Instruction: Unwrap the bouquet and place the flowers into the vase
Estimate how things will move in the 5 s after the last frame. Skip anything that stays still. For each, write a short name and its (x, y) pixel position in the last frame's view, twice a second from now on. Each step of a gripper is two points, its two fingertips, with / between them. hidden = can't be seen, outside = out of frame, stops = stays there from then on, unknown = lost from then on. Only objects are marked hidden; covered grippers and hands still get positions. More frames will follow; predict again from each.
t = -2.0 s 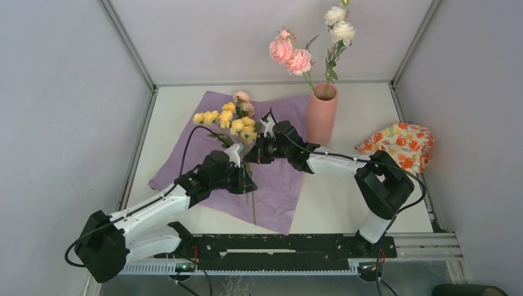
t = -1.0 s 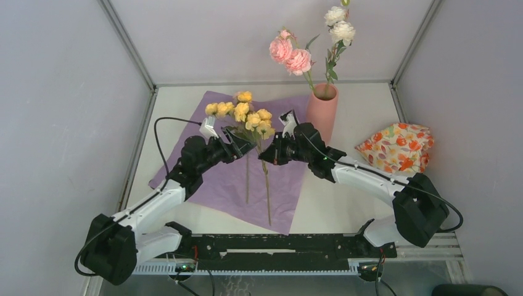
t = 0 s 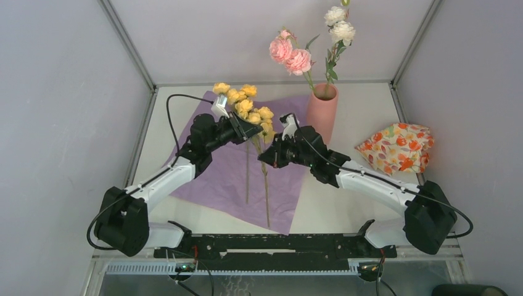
yellow flower stem: (249, 120) (249, 93) (233, 48) (264, 34) (295, 21) (293, 18) (298, 28) (306, 38) (313, 50) (323, 63) (326, 73)
robot's left gripper: (260, 128)/(261, 127) (263, 101)/(263, 101) (262, 60)/(263, 61) (297, 26)/(299, 27) (321, 17)/(323, 18) (308, 3)/(310, 4) (311, 24)/(313, 24) (314, 46)/(321, 46) (315, 60)/(326, 61) (312, 73)/(333, 78) (306, 77)/(328, 83)
robot's right gripper: (259, 158)/(259, 158) (278, 154)/(282, 153) (314, 157)/(318, 157) (317, 165)/(322, 165) (321, 166)/(326, 166) (322, 165)/(328, 165) (323, 165)/(329, 165) (323, 167)/(329, 167) (323, 169)/(328, 169) (320, 170)/(325, 170) (315, 170)/(320, 170)

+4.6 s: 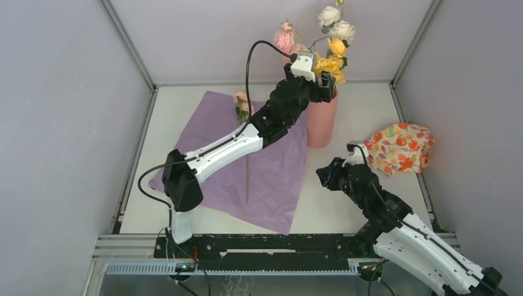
yellow flower stem: (327, 67) (325, 75) (325, 77) (325, 78) (330, 79) (341, 80) stops
robot's left gripper: (311, 73)/(333, 78) (294, 81)/(317, 87) (223, 96)/(247, 94) (182, 124)/(203, 117) (171, 141)/(191, 133) (172, 144)/(192, 136) (173, 145)/(194, 137) (173, 146)/(193, 138) stops
robot's right gripper: (318, 170)/(323, 170) (312, 170)/(318, 170) (288, 180)/(293, 179) (239, 190)/(243, 188) (247, 198)/(251, 196) (249, 196)/(253, 194) (243, 194)/(248, 192) stops

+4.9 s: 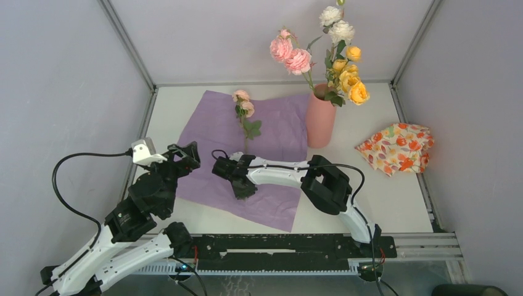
peach flower stem: (247, 128) (239, 128) (224, 128) (224, 128) (223, 130) stops
purple wrapping paper: (241, 156) (238, 158) (234, 161) stops
robot's left gripper: (174, 149)/(194, 141) (175, 149)/(195, 141) (182, 148)/(203, 141) (209, 153)/(226, 147) (237, 165)/(249, 160) (240, 186)/(248, 178) (241, 187)/(249, 177) (247, 180)/(251, 174) (239, 177)/(244, 170) (216, 172)/(227, 163) (212, 174)/(224, 164)
robot's right gripper: (244, 197)/(247, 195) (245, 196)/(245, 196) (251, 195)/(251, 195) (249, 185)/(249, 185) (253, 188)/(253, 188) (253, 185)/(253, 185) (251, 186)/(251, 186) (248, 189)/(248, 189) stops

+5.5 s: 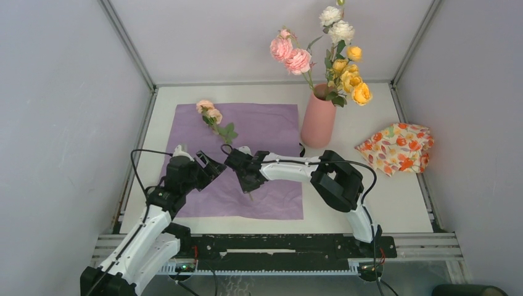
peach flower stem: (221, 132) (213, 135) (213, 135) (221, 128) (216, 122) (211, 116) (214, 117) (217, 119) (222, 123) (228, 128) (231, 132)
robot's left gripper: (213, 176)/(224, 166) (224, 178)/(233, 169) (233, 173)/(235, 170) (235, 171)/(235, 171) (231, 171)/(231, 171) (230, 174)/(230, 174) (232, 176)/(232, 176) (235, 178)/(235, 178) (233, 179)/(237, 177) (234, 157)/(238, 155) (236, 143)/(240, 141)
robot's right gripper: (249, 190)/(249, 190) (244, 187)/(244, 187) (239, 190)/(239, 190) (239, 190)/(240, 190) (240, 171)/(242, 170) (228, 161)/(232, 160) (218, 153)/(222, 153) (221, 156)/(221, 156) (230, 160)/(230, 160) (239, 167)/(239, 167) (241, 175)/(241, 175)

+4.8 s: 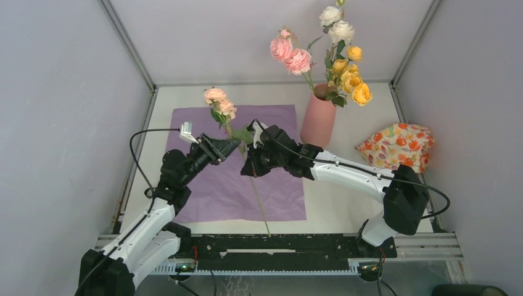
peach flower stem: (233, 132) (226, 136) (226, 116) (240, 56) (280, 18) (311, 12) (308, 8) (312, 10) (312, 22) (316, 37) (309, 47)
robot's left gripper: (235, 143)/(239, 141) (236, 139)/(239, 138) (239, 121)/(239, 121) (255, 65)/(255, 65) (289, 18)/(289, 18) (314, 3)/(314, 3) outside outside (318, 16)/(318, 16) (325, 45)/(325, 45) (320, 79)/(332, 82)
robot's right gripper: (242, 173)/(242, 173) (239, 179)/(239, 179) (241, 168)/(247, 165) (279, 142)/(294, 140) (323, 145)/(338, 146) (327, 150)/(343, 154) stops

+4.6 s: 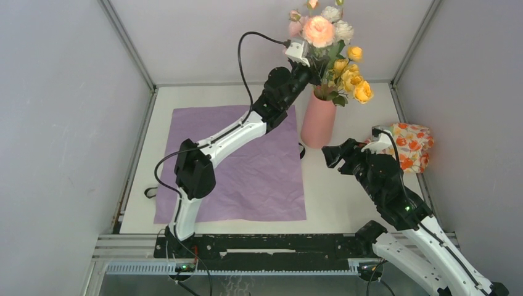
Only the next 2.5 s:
peach flower stem: (318, 43) (305, 49) (304, 65) (304, 68) stops
robot's left gripper: (327, 57)/(329, 57) (317, 85)/(329, 89) (308, 91)/(322, 95) (299, 112)/(313, 117) (270, 135)/(285, 140) (220, 142)/(234, 143)
robot's right gripper: (324, 147)/(340, 150) (326, 147)/(341, 150) (325, 148)/(341, 151) (324, 148)/(340, 151) (318, 151)/(334, 154) (311, 155)/(327, 158)

